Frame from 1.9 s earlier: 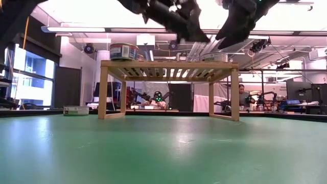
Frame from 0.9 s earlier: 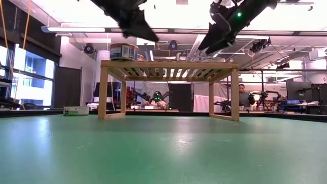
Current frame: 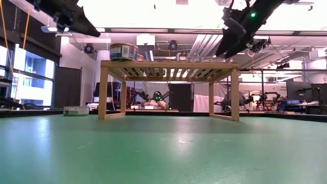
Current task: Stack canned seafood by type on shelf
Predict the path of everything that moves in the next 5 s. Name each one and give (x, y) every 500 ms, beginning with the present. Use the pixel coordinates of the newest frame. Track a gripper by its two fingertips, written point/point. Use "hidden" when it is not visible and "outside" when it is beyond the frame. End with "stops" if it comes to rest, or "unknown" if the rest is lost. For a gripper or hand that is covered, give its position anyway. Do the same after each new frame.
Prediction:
green and white seafood can: (76, 111) (76, 111) (76, 111) (76, 111) (75, 111) (74, 112) (66, 113) (64, 116) (120, 118) stops
robot's left gripper: (100, 35)/(100, 35) (96, 38)/(96, 38) (82, 58)/(82, 58) (73, 85)/(73, 85) (77, 106)/(77, 106) (70, 112)/(70, 112) (63, 112)/(63, 112) (90, 104)/(90, 104) (173, 34)/(173, 34) (80, 92)/(80, 92) (105, 124)/(105, 124)
robot's right gripper: (217, 56)/(226, 59) (210, 52)/(219, 57) (203, 31)/(208, 43) (202, 45)/(203, 53) (205, 46)/(207, 51) (216, 52)/(220, 58) (246, 36)/(247, 50) (249, 54)/(244, 68) (189, 82)/(194, 100) (152, 124)/(166, 123) (125, 117)/(136, 120)

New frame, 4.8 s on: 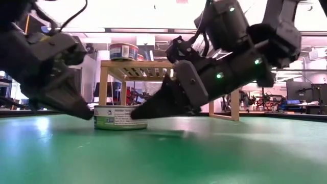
green and white seafood can: (121, 118) (125, 118) (132, 116) (154, 102) (188, 54) (209, 35) (208, 52) (208, 55) (209, 54) (211, 54) (211, 53)
robot's left gripper: (91, 117)/(91, 117) (109, 128)/(109, 128) (115, 125)/(115, 125) (100, 109)/(100, 109) (107, 101)/(107, 101) (159, 63)/(159, 63) (189, 9)/(189, 9) (203, 35)/(203, 35) (207, 50)/(207, 50) (205, 54)/(205, 54) (207, 59)/(207, 59)
robot's right gripper: (133, 117)/(146, 118) (123, 122)/(134, 123) (120, 120)/(132, 123) (144, 109)/(154, 119) (194, 17)/(196, 43) (204, 29)/(213, 38) (202, 52)/(213, 59) (199, 55)/(210, 62) (202, 54)/(215, 60) (204, 54)/(216, 61) (212, 51)/(222, 58)

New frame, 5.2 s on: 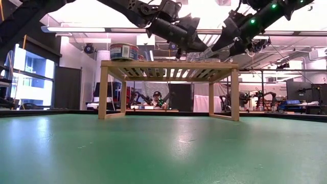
green and white seafood can: (211, 53) (210, 52) (209, 53) (207, 54) (206, 55) (201, 55) (185, 59) (177, 61) (177, 61) (191, 57) (201, 54)
robot's left gripper: (205, 60)/(205, 60) (207, 46)/(207, 46) (212, 44)/(212, 44) (208, 55)/(208, 55) (211, 51)/(211, 51) (213, 24)/(213, 24) (182, 42)/(182, 42) (173, 54)/(173, 54) (180, 60)/(180, 60) (186, 60)/(186, 60) (195, 54)/(195, 54)
robot's right gripper: (212, 50)/(223, 57) (210, 46)/(220, 54) (205, 51)/(215, 57) (208, 48)/(218, 55) (220, 37)/(229, 46) (225, 49)/(237, 57) (230, 57)/(243, 62) (222, 40)/(231, 48) (223, 22)/(231, 36) (217, 28)/(225, 41) (217, 49)/(224, 50)

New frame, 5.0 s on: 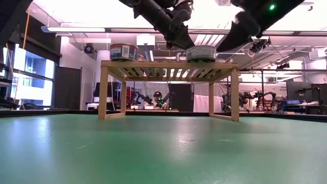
green and white seafood can: (201, 54) (201, 54) (202, 54) (202, 55) (202, 55) (198, 52) (194, 49) (190, 47) (195, 54) (199, 56) (200, 56)
robot's left gripper: (195, 54)/(195, 54) (195, 53)/(195, 53) (198, 52)/(198, 52) (198, 34)/(198, 34) (187, 59)/(187, 59) (200, 66)/(200, 66) (193, 49)/(193, 49) (180, 40)/(180, 40) (185, 53)/(185, 53) (189, 52)/(189, 52) (181, 66)/(181, 66)
robot's right gripper: (217, 49)/(224, 50) (208, 56)/(216, 63) (204, 53)/(209, 62) (204, 52)/(209, 63) (204, 53)/(209, 63) (197, 53)/(202, 63) (197, 49)/(203, 59) (201, 50)/(209, 59) (203, 54)/(211, 64) stops

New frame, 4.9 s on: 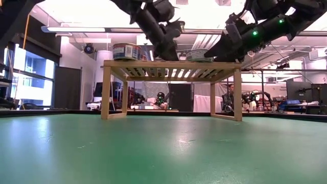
green and white seafood can: (200, 56) (199, 56) (198, 54) (196, 53) (205, 44) (215, 46) (218, 55) stops
robot's left gripper: (179, 64)/(179, 64) (188, 64)/(188, 64) (196, 68)/(196, 68) (191, 63)/(191, 63) (178, 53)/(178, 53) (180, 52)/(180, 52) (181, 51)/(181, 51) (182, 50)/(182, 50) (205, 42)/(205, 42) (206, 51)/(206, 51) (209, 59)/(209, 59)
robot's right gripper: (204, 57)/(210, 64) (201, 59)/(207, 67) (196, 57)/(202, 66) (194, 54)/(200, 64) (199, 44)/(206, 54) (215, 41)/(227, 46) (212, 58)/(224, 62) (213, 55)/(224, 60) (217, 53)/(229, 58) (233, 47)/(246, 54) (233, 64)/(243, 66)

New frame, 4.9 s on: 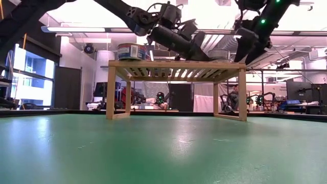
robot's left gripper: (209, 57)/(209, 57) (209, 58)/(209, 58) (202, 50)/(202, 50) (196, 26)/(196, 26) (176, 9)/(176, 9) outside (98, 8)/(98, 8) (88, 20)/(88, 20) (85, 36)/(85, 36) (82, 34)/(82, 34) (82, 42)/(82, 42)
robot's right gripper: (236, 63)/(246, 65) (224, 58)/(233, 62) (222, 56)/(231, 62) (218, 57)/(227, 63) (229, 35)/(238, 43) (235, 24)/(233, 43) (242, 22)/(233, 42) (251, 22)/(242, 38) (259, 17)/(247, 36) (262, 31)/(250, 48) (262, 39)/(256, 45)

